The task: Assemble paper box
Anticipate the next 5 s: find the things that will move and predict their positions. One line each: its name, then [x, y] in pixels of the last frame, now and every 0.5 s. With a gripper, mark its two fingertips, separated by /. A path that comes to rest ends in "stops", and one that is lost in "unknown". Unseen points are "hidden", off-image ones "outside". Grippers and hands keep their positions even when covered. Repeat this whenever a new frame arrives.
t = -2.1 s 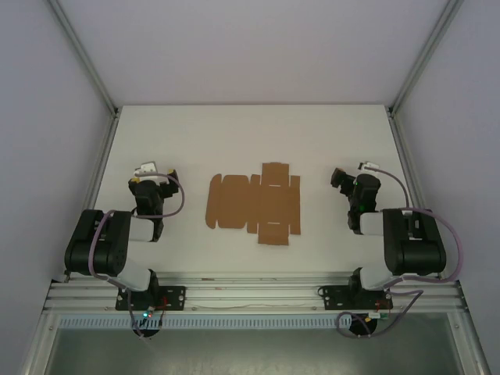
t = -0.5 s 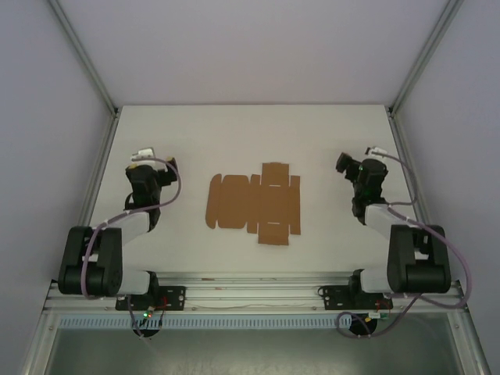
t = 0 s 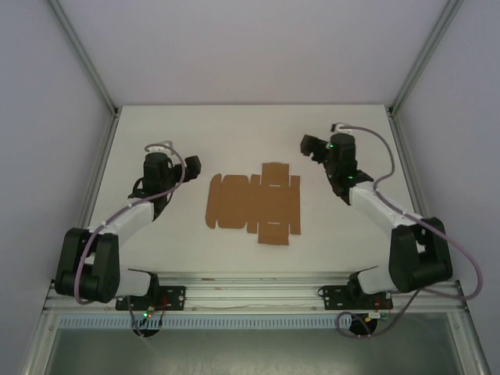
brown cardboard box: [256, 203] [256, 203] [257, 201] [258, 200] [259, 196] [264, 163] [265, 154] [262, 154] [262, 165] [263, 179] [263, 193]
robot's left gripper: [170, 162]/[196, 158] [200, 183]/[221, 179] [207, 189]/[225, 184] [223, 192]/[235, 186] [230, 185]/[231, 185] [236, 154]/[237, 154] [233, 148]/[233, 149] [230, 149]/[230, 149] [201, 166]/[221, 163] [196, 168]/[219, 164] [210, 157]/[233, 155]
robot's right gripper: [302, 140]/[326, 140] [282, 185]/[292, 185] [281, 184]/[290, 184] [281, 183]/[290, 184] [281, 183]/[293, 184] [298, 164]/[311, 165] [301, 161]/[309, 158] [305, 160]/[306, 160] [298, 176]/[298, 176] [282, 176]/[282, 176] [271, 167]/[271, 167]

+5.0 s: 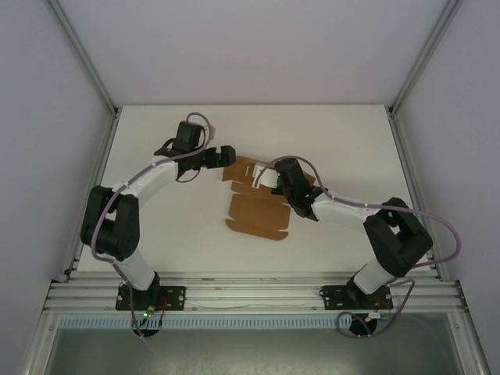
robot's left gripper: [212, 157]/[235, 156] [225, 160]/[248, 163] [216, 167]/[239, 167] [197, 179]/[221, 177] [217, 179]/[236, 179] [227, 183]/[245, 185] [214, 165]/[236, 168] [190, 154]/[213, 150] [220, 165]/[237, 167] [231, 170]/[244, 175] [241, 171]/[253, 178]

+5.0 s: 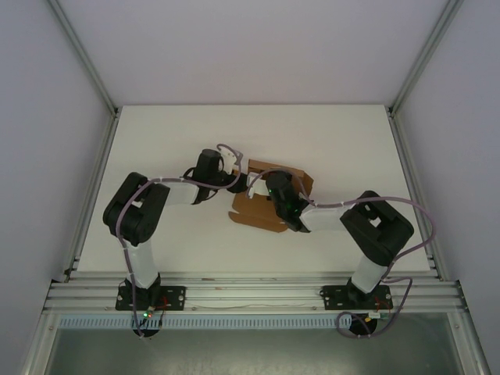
brown cardboard box: [270, 192] [266, 194] [262, 198] [264, 200] [264, 200] [262, 199] [259, 196] [255, 189] [252, 183] [251, 182] [253, 186]
robot's left gripper: [241, 171]/[253, 178] [251, 168]/[256, 172] [254, 171]/[255, 171] [256, 173]/[256, 174] [256, 173]/[258, 174] [255, 175]/[256, 176] [245, 164]/[246, 164] [240, 161]/[241, 161] [235, 155]/[236, 155] [235, 156]/[236, 156] [233, 164]/[234, 164]
robot's right gripper: [268, 170]/[268, 170] [268, 170]/[268, 170] [267, 176]/[270, 167] [277, 157]/[297, 140] [261, 171]/[277, 157] [259, 178]/[273, 165] [272, 168]/[294, 153] [277, 182]/[290, 174] [283, 174]/[283, 174] [282, 174]/[285, 172] [280, 165]/[302, 155]

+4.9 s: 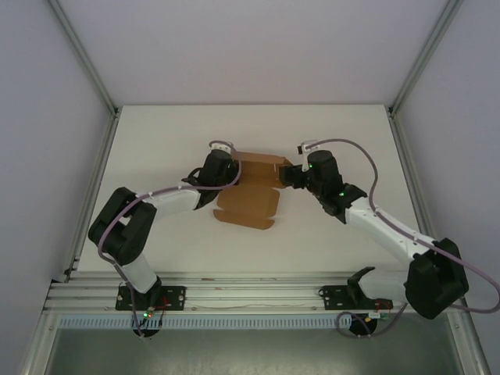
robot's right gripper: [279, 169]/[300, 160] [277, 159]/[299, 150] [271, 170]/[291, 161] [279, 170]/[302, 164] [292, 189]/[316, 186] [283, 177]/[306, 174] [270, 173]/[292, 168] [300, 168]/[323, 160] [294, 179]/[303, 170] [276, 176]/[281, 168] [269, 166]/[274, 163]

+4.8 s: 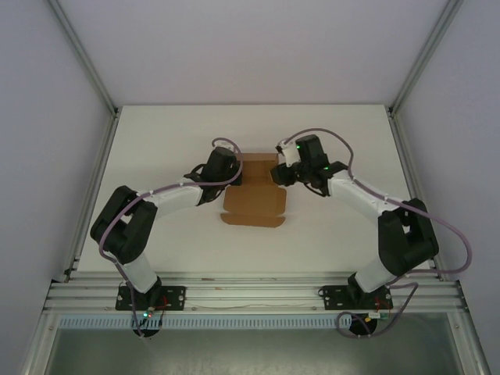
brown cardboard box: [255, 187] [265, 180] [264, 181] [262, 186] [250, 207] [243, 220] [249, 200] stops
robot's left gripper: [238, 167]/[239, 167] [241, 163]/[242, 163] [245, 163]/[246, 163] [242, 165]/[243, 165] [255, 171]/[256, 172] [250, 198]/[250, 199] [253, 187]/[253, 188] [254, 177]/[258, 190] [253, 154]/[267, 179] [182, 154]/[210, 155] [166, 172]/[195, 168]
robot's right gripper: [268, 173]/[274, 168] [277, 154]/[278, 153] [281, 154]/[283, 154] [261, 156]/[286, 148] [308, 156]/[338, 157] [309, 174]/[339, 174] [313, 177]/[342, 178] [313, 176]/[343, 176] [310, 181]/[339, 179] [268, 190]/[280, 170] [254, 191]/[257, 183]

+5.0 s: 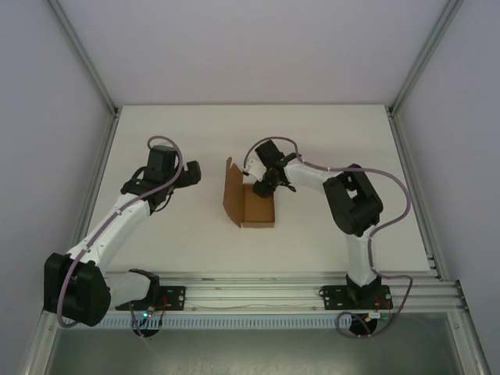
brown cardboard box: [248, 199] [255, 180] [260, 191] [260, 191] [260, 191] [261, 188] [262, 185] [262, 179] [261, 169] [260, 166] [261, 173]
robot's left gripper: [166, 172]/[195, 168] [167, 174]/[195, 169] [182, 173]/[208, 169] [199, 170]/[222, 172] [223, 171]/[241, 184] [231, 177]/[238, 183] [236, 178]/[237, 179] [239, 160]/[240, 160] [244, 153]/[245, 153] [244, 160]/[245, 160] [246, 169]/[249, 169]
robot's right gripper: [254, 191]/[257, 183] [275, 192]/[281, 189] [278, 210]/[288, 210] [273, 185]/[296, 175] [272, 167]/[277, 143] [276, 172]/[276, 165] [280, 174]/[280, 173] [280, 159]/[280, 158] [275, 158]/[275, 158] [274, 164]/[274, 163] [276, 169]/[277, 169]

